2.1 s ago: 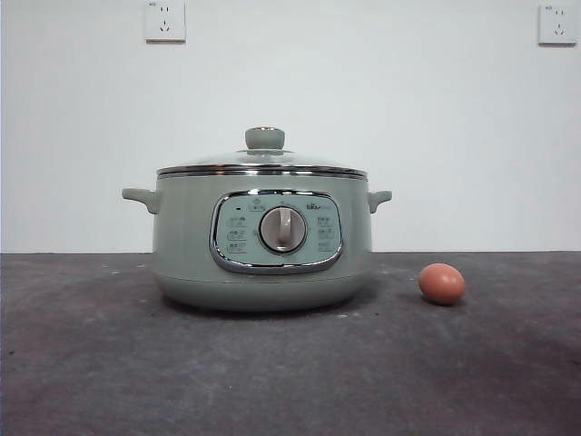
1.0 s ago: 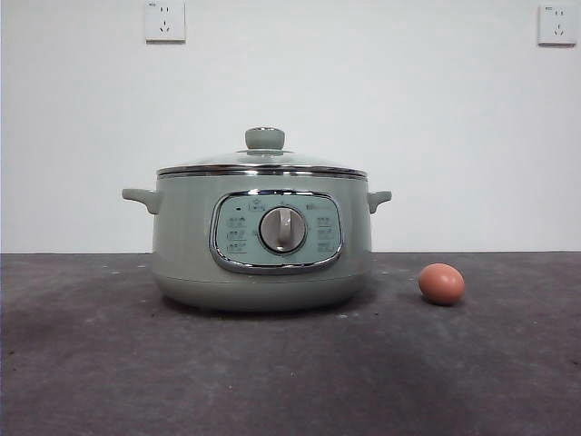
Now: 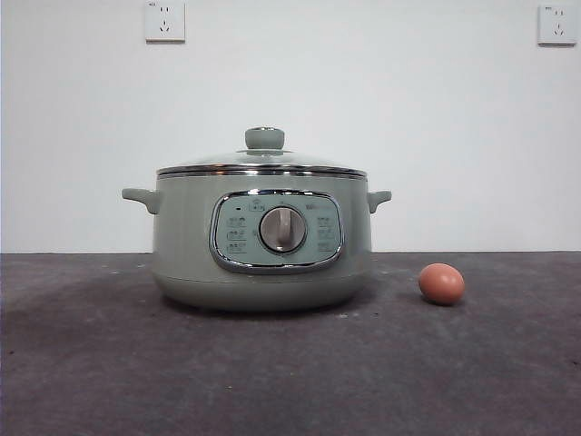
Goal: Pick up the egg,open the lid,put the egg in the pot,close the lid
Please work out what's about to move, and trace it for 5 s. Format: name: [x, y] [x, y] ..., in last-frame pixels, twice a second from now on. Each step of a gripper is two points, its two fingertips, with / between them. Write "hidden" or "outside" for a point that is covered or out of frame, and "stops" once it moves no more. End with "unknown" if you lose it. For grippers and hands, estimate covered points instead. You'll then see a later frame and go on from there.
glass pot lid with green knob: [262, 158] [262, 158] [262, 158] [262, 158] [262, 158] [262, 158] [262, 158] [261, 153] [211, 79] [153, 0] hidden
left gripper: outside outside outside outside [221, 86]/[272, 59] [242, 141]/[292, 123] [247, 150]/[290, 142] [249, 140]/[282, 135] [247, 131]/[281, 125] outside outside
right gripper: outside outside outside outside outside outside outside outside outside [436, 177]/[508, 199] [409, 268]/[478, 276]

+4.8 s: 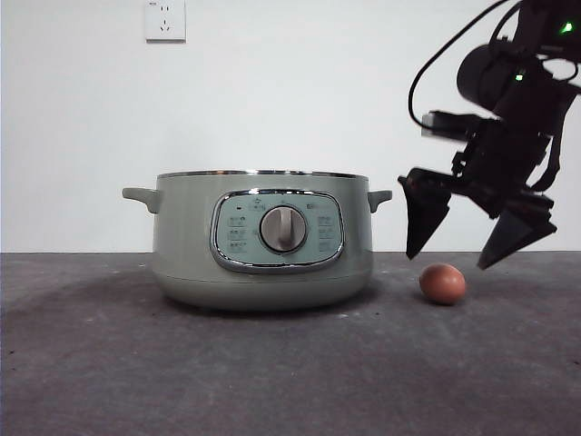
glass pot lid with green knob: hidden hidden hidden hidden hidden hidden hidden hidden hidden [206, 45] [240, 92]
brown egg: [441, 283] [441, 283] [447, 283] [440, 106] [288, 62] hidden hidden hidden hidden hidden hidden
left gripper: outside outside outside outside outside outside outside outside outside [193, 13]/[229, 9] [228, 66]/[265, 63]
right gripper: [409, 259]/[480, 268] [408, 278]/[475, 286] [426, 290]/[467, 295] [420, 114]/[459, 116] [271, 62]/[303, 77] [254, 176]/[288, 185] [240, 228]/[289, 234] [255, 117]/[316, 133] outside outside outside

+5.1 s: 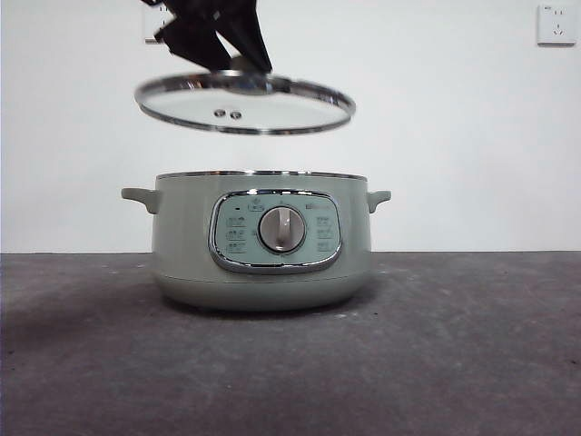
glass pot lid with green knob: [245, 99] [259, 141] [264, 157] stops
left gripper: [233, 74]/[270, 71] [248, 122]/[284, 118] [252, 146]/[285, 141] [252, 149]/[285, 144] [245, 130]/[280, 122] [228, 84]/[269, 67] outside outside outside outside outside

